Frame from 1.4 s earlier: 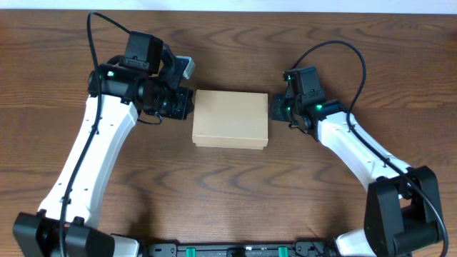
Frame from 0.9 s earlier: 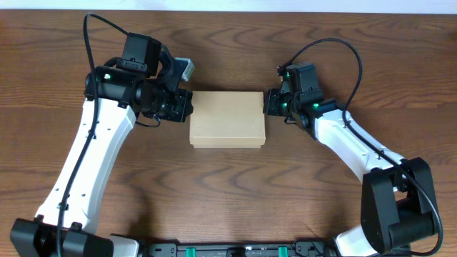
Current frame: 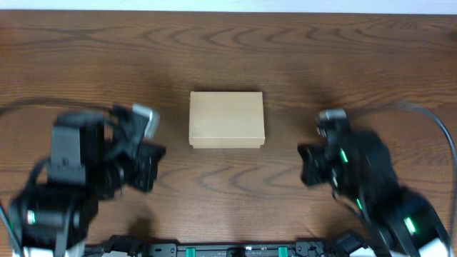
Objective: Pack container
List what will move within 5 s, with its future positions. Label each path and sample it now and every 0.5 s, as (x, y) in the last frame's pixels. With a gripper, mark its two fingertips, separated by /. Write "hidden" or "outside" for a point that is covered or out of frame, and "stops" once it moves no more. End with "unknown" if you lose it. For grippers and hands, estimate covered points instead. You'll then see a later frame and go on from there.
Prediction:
robot's left gripper: (163, 146)/(164, 146) (165, 187)/(175, 192) (154, 185)/(186, 195) (145, 182)/(179, 192) (141, 158)/(175, 172) (145, 156)/(178, 168) stops
robot's right gripper: (300, 146)/(300, 146) (314, 196)/(326, 193) (294, 213)/(322, 204) (294, 214)/(321, 205) (293, 214)/(320, 205) (293, 214)/(320, 205) (293, 214)/(320, 205) (296, 207)/(325, 198) (287, 184)/(321, 165) (281, 178)/(314, 161) (281, 178)/(314, 161)

